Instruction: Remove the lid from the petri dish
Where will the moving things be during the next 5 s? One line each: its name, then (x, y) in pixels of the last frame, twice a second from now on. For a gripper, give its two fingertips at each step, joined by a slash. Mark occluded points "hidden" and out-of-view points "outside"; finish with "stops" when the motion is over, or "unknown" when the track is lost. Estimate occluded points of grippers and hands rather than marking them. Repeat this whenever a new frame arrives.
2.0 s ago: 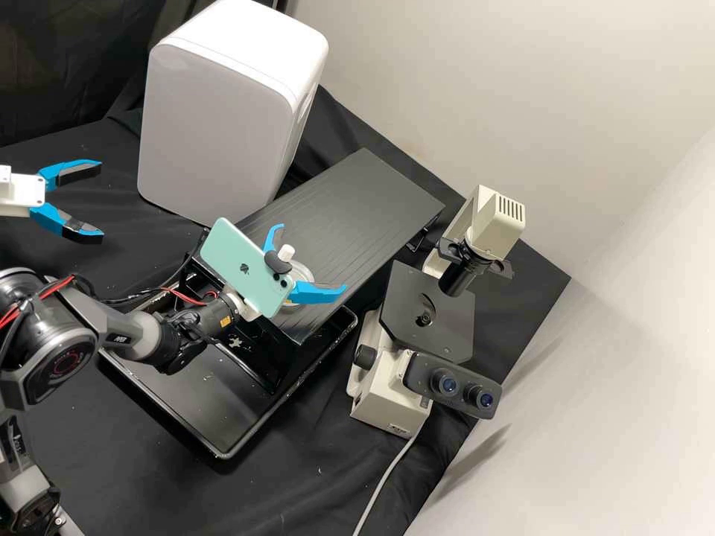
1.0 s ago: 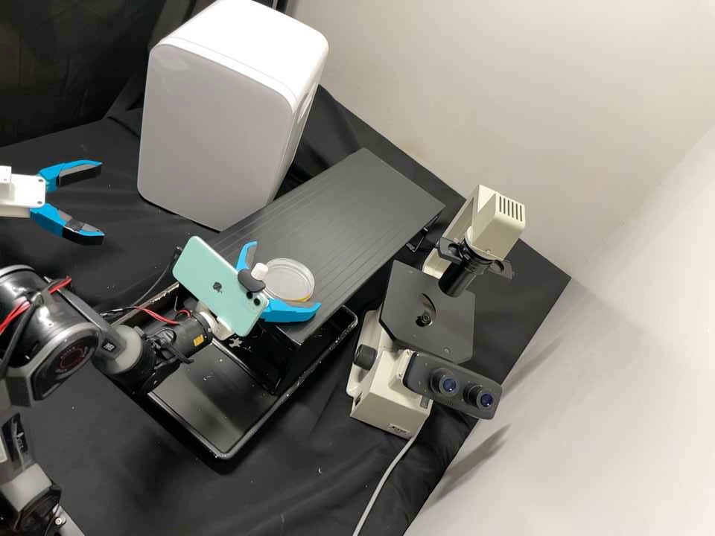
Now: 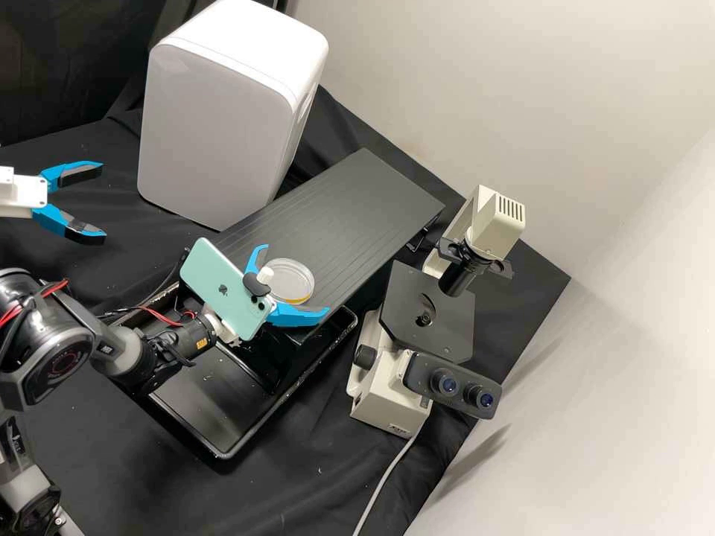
robot's right gripper: (323, 311)/(265, 250) (317, 301)/(271, 256) (318, 295)/(272, 250) (325, 308)/(267, 249) (324, 306)/(266, 248) (322, 303)/(263, 246) (319, 308)/(260, 250) (314, 301)/(269, 256) (314, 302)/(268, 257) (315, 304)/(269, 259) (319, 299)/(273, 252)

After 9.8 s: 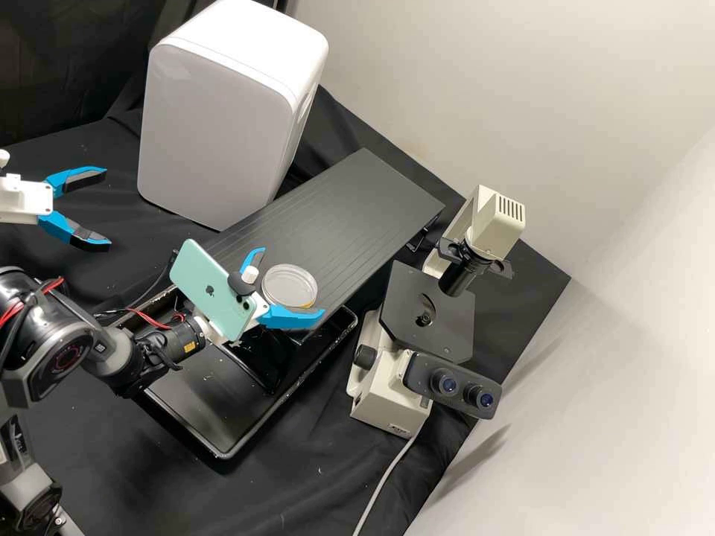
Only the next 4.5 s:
robot's right gripper: (315, 305)/(270, 258) (315, 304)/(270, 257) (318, 308)/(275, 260) (324, 322)/(271, 259) (323, 321)/(269, 258) (321, 316)/(265, 254) (319, 309)/(263, 251) stops

